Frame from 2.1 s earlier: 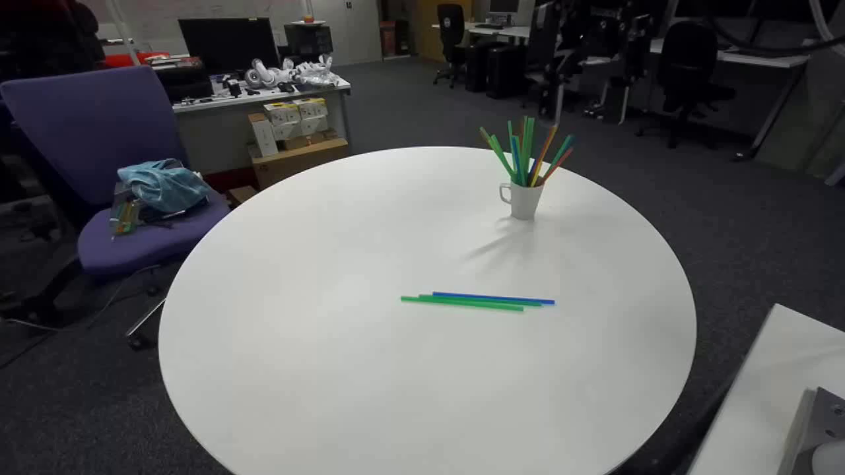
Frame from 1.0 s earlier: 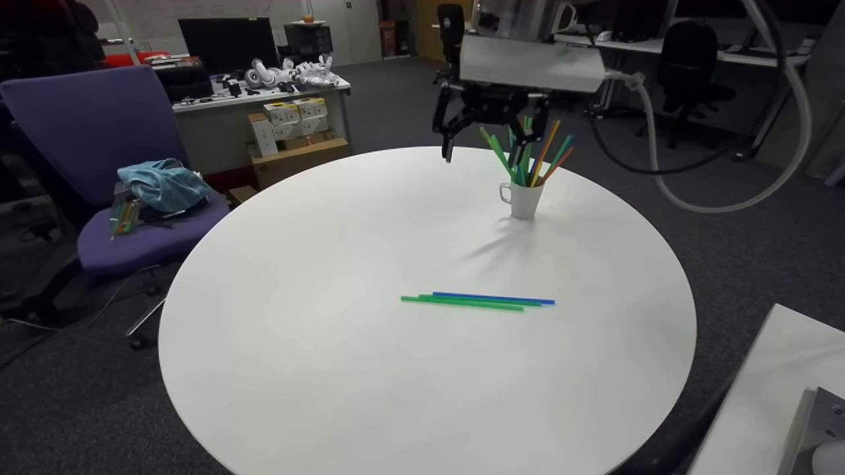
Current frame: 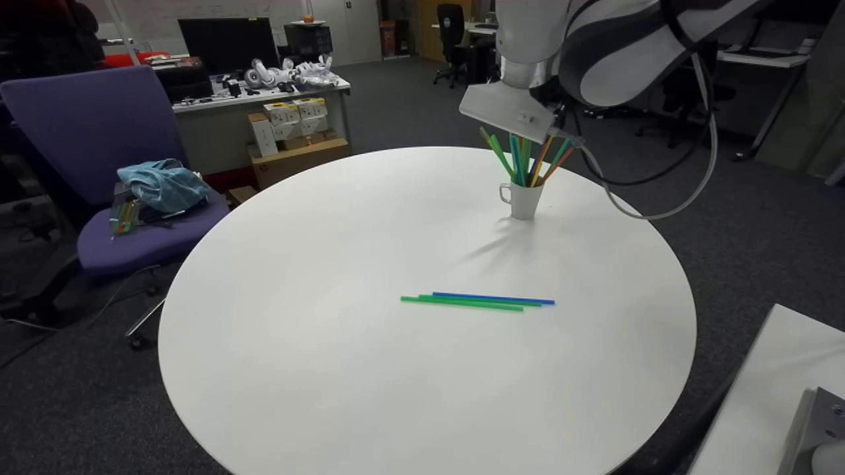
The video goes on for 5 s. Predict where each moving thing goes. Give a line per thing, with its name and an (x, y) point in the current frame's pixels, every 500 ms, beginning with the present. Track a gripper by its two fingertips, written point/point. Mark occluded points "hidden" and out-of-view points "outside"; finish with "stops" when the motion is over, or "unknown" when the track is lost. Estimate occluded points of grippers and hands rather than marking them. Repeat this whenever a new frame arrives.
yellow straw: (527, 173) (527, 173) (527, 173) hidden hidden hidden hidden hidden hidden (518, 161) (513, 158)
gripper: (540, 138)/(499, 123) (561, 138)/(521, 121) (558, 154)/(518, 138) (563, 174)/(524, 160) (567, 177)/(529, 163) (555, 182)/(519, 166) (557, 177)/(523, 162) (548, 174)/(532, 167) (525, 157)/(525, 156) (512, 146)/(511, 146) (512, 132)/(512, 131)

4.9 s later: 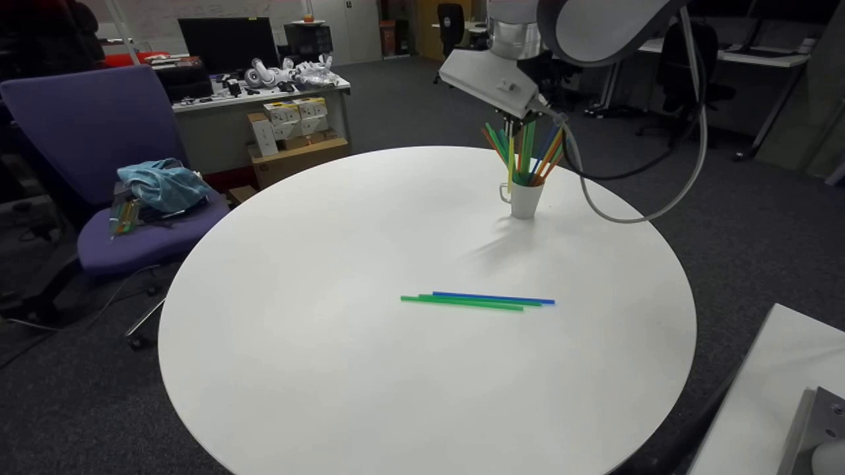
yellow straw: (511, 156) (528, 173) (522, 216) (521, 246) (514, 265) (508, 291) stops
gripper: (511, 134)/(510, 134) (526, 156)/(526, 156) (506, 217)/(505, 217) (498, 235)/(497, 236) (495, 235)/(475, 241) (497, 223)/(462, 233) (485, 188)/(450, 189) (500, 164)/(471, 152) (519, 156)/(493, 137) (550, 143)/(522, 124) (574, 152)/(541, 135)

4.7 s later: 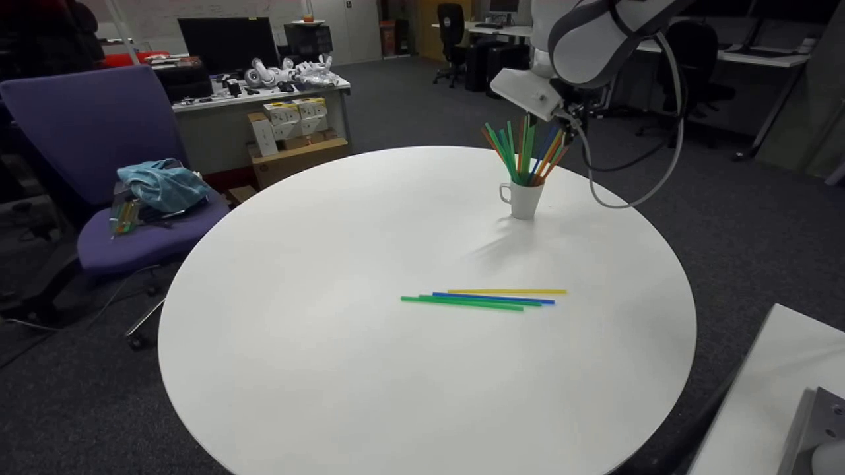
orange straw: (543, 178) (543, 178) (543, 178) (543, 174) (541, 163) (534, 149) (528, 136) (535, 186) (545, 234) (526, 254) (515, 281)
gripper: (564, 144)/(533, 126) (581, 156)/(547, 140) (587, 158)/(560, 147) (575, 155)/(570, 153) (552, 121)/(551, 121) (532, 85)/(532, 85) (539, 92)/(539, 92) (524, 162)/(524, 163) (520, 207)/(519, 207) (480, 223)/(479, 223) (477, 237)/(464, 240)

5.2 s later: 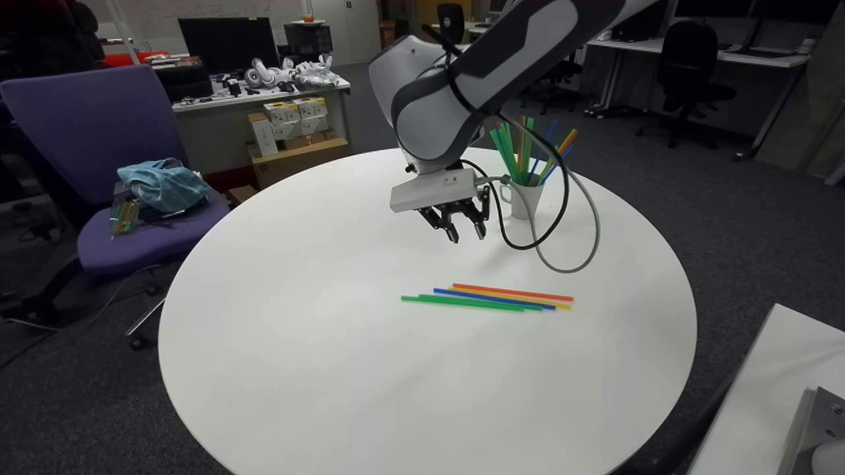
orange straw: (512, 292) (514, 274) stops
green straw: (539, 178) (539, 178) (539, 178) (539, 178) (539, 178) (539, 178) (538, 177) (534, 168) (517, 134) (499, 134) (514, 163)
gripper: (481, 236)/(458, 240) (486, 229)/(444, 233) (487, 201)/(450, 193) (509, 168)/(482, 153) (547, 147)/(527, 125) (566, 156)/(547, 133) (568, 162)/(556, 149) (565, 148)/(565, 148) (551, 101)/(551, 101) (524, 87)/(524, 87) (530, 111)/(529, 111)

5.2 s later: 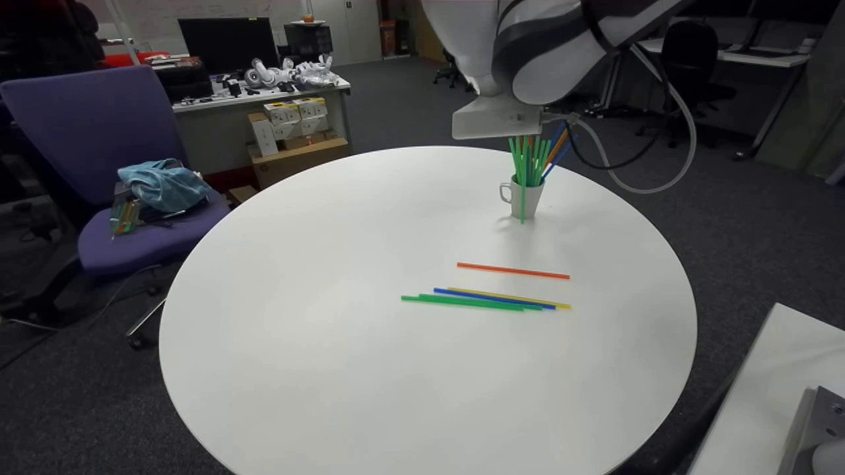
green straw: (522, 174) (530, 197) (541, 223) (544, 247) (542, 262) stops
gripper: (527, 129)/(527, 129) (520, 161)/(519, 161) (515, 190)/(515, 190) (512, 215)/(502, 220) (516, 213)/(486, 225) (525, 204)/(489, 207) (538, 206)/(507, 197) (537, 206)/(516, 185) (538, 197)/(519, 174) (512, 190)/(497, 164) (517, 207)/(514, 179)

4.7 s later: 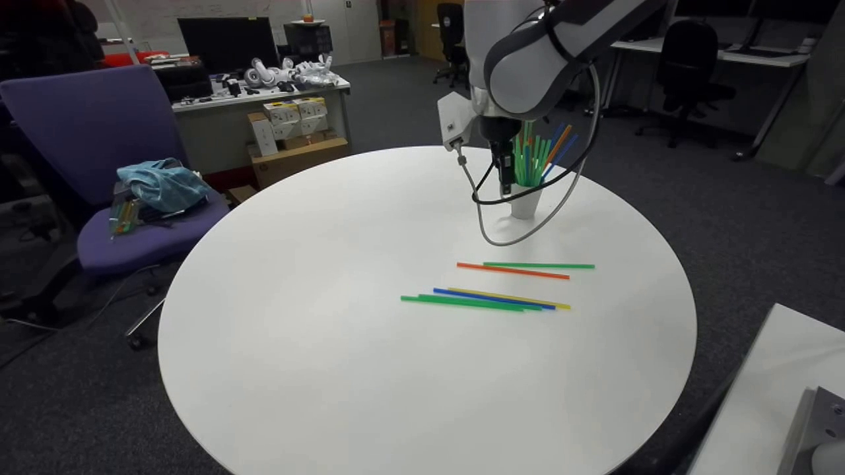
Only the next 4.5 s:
gripper: (506, 193)/(498, 166) (533, 207)/(533, 180) (541, 244)/(538, 217) (539, 256)/(535, 229) (526, 258)/(529, 231) (519, 280)/(529, 254) (517, 292)/(527, 267) (522, 289)/(528, 265) (519, 276)/(523, 252) (524, 285)/(527, 261)

